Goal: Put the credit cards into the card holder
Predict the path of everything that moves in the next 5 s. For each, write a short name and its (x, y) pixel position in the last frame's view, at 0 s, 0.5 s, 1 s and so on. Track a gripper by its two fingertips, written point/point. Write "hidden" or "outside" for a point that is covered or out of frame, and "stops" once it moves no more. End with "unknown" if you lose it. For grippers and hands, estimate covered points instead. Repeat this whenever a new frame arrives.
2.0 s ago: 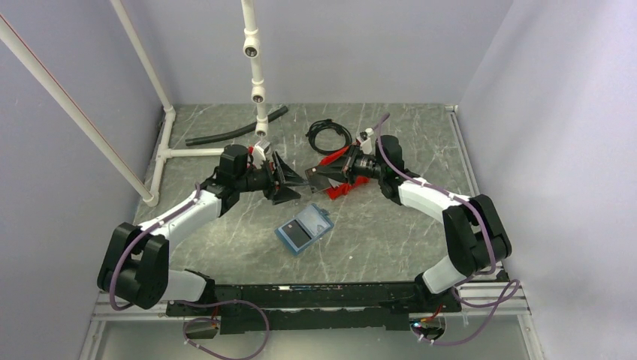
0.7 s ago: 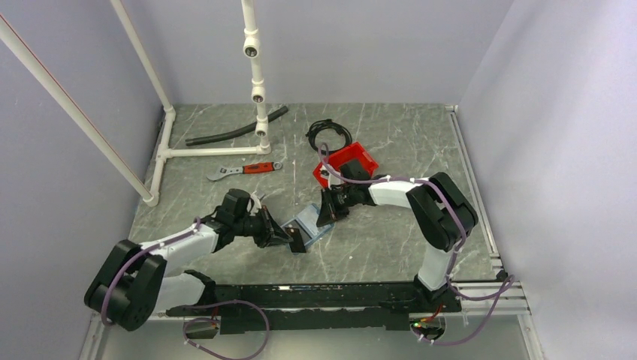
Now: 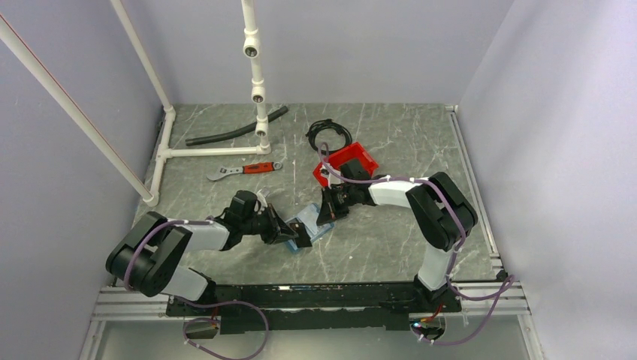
robot's left gripper: (297, 235)/(297, 235) (295, 231)/(295, 231) (298, 235)/(298, 235) (297, 230)/(297, 230) (299, 232)/(299, 232) (299, 235)/(299, 235) (297, 228)/(297, 228) (298, 226)/(298, 226) (300, 225)/(300, 225) (304, 223)/(304, 223) (302, 225)/(307, 219)

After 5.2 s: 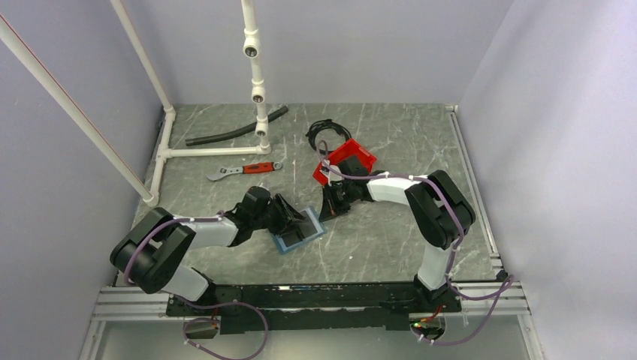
robot's left gripper: (299, 227)/(306, 219) (302, 226)/(314, 214) (282, 233)/(304, 219) (258, 255)/(280, 239) (261, 252)/(279, 238) (260, 255)/(277, 241) (260, 255)/(277, 242) (270, 245)/(283, 233) (268, 236)/(285, 222) (269, 245)/(287, 229) (281, 223)/(295, 212)
robot's right gripper: (320, 219)/(320, 219) (320, 219)/(321, 219) (320, 218)/(324, 217) (316, 221)/(330, 217) (299, 220)/(323, 207) (293, 229)/(314, 217) (298, 226)/(310, 219) (294, 229)/(314, 220) (304, 210)/(323, 205) (304, 229)/(312, 226) (299, 228)/(307, 226)

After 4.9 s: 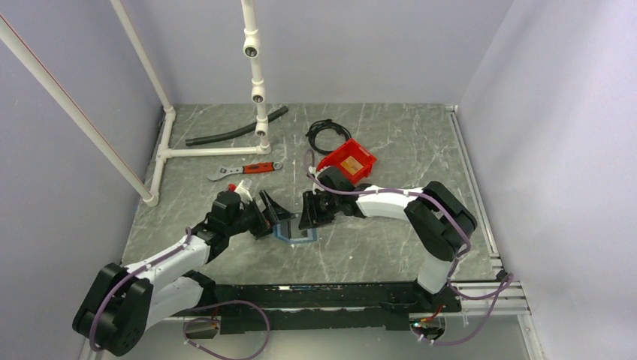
robot's left gripper: (279, 227)/(294, 215) (297, 221)/(310, 211) (298, 222)/(301, 220) (303, 223)/(303, 223) stops
robot's right gripper: (300, 227)/(307, 226) (315, 211)/(331, 211) (323, 220)/(330, 220) (318, 219)/(324, 219) (323, 218)/(325, 217) (321, 218)/(321, 218) (313, 222)/(313, 222) stops

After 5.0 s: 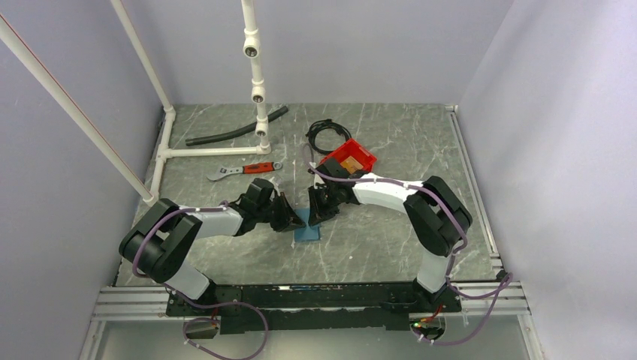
blue card holder: (307, 224) (307, 224) (307, 224) (307, 224) (307, 224) (307, 222) (307, 217) (303, 216) (283, 211) (252, 209) (230, 210)
robot's left gripper: (304, 224)/(304, 224) (304, 226)/(304, 226) (304, 226)/(304, 226) (304, 226)/(304, 226) (303, 227)/(303, 227) (300, 231)/(300, 231) (279, 213)/(295, 207) (256, 216)/(276, 210) (246, 223)/(266, 217) (237, 223)/(258, 215) (211, 218)/(232, 209)
robot's right gripper: (310, 224)/(311, 224) (309, 222)/(313, 221) (310, 221)/(310, 221) (307, 223)/(307, 223) (305, 223)/(305, 223) (305, 224)/(305, 224) (300, 204)/(316, 201) (305, 227)/(327, 221) (283, 216)/(295, 211) (255, 215)/(265, 210) (202, 198)/(211, 195)

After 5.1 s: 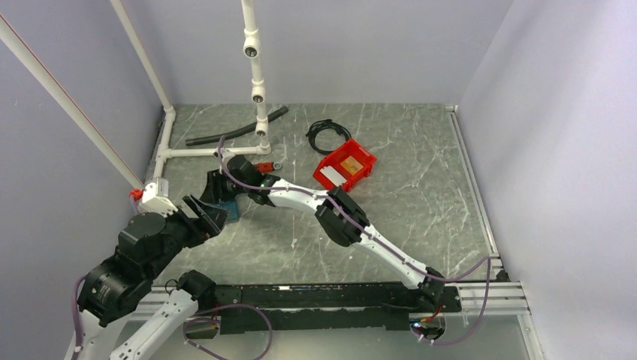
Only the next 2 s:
blue card holder: (227, 210) hidden (214, 210) (199, 203) (187, 201)
robot's left gripper: (208, 218)/(229, 209) (219, 213)/(243, 202) (229, 221)/(253, 209) (195, 212)/(208, 199) (211, 155)/(234, 138)
robot's right gripper: (202, 199)/(211, 196) (260, 180)/(279, 174) (334, 184)/(355, 180) (350, 187)/(374, 179) (385, 174)/(418, 168)

